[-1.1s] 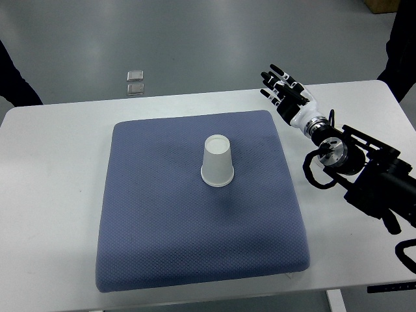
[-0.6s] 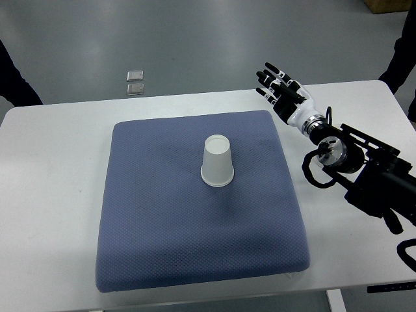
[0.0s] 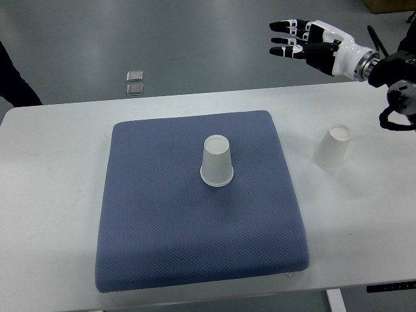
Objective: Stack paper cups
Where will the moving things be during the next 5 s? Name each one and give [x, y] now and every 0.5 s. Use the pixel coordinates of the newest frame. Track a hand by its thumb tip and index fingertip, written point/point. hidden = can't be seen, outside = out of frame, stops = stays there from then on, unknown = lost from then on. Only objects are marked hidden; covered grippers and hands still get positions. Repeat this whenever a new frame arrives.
white paper cup: [333, 148] [333, 148] [333, 148] [333, 148] [333, 148] [333, 148] [333, 148] [335, 149] [335, 126] [323, 100] [305, 72]
black and white robot hand: [286, 52]/[270, 26] [318, 108]/[296, 84] [359, 106]/[328, 88] [368, 112]/[346, 93] [355, 128]/[341, 109] [342, 143]/[329, 123] [335, 153]/[322, 134] [337, 156]/[325, 137] [334, 127]/[325, 114] [322, 99]/[311, 87] [305, 71]/[290, 59]

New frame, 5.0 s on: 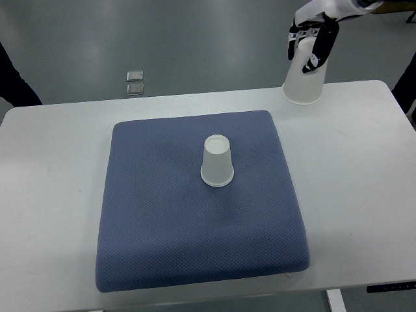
white paper cup: [306, 72] [275, 90] [245, 107] [214, 124] [219, 125] [220, 129] [220, 136] [218, 152] [217, 159] stops
black and white robot hand: [305, 71]/[290, 59] [274, 89]/[259, 77] [243, 106]/[228, 95] [212, 124]/[197, 112] [216, 125]/[201, 113] [218, 130]/[203, 117] [219, 134]/[203, 119] [217, 133]/[200, 117] [226, 104]/[213, 83] [260, 62]/[257, 41] [267, 64]/[270, 45]

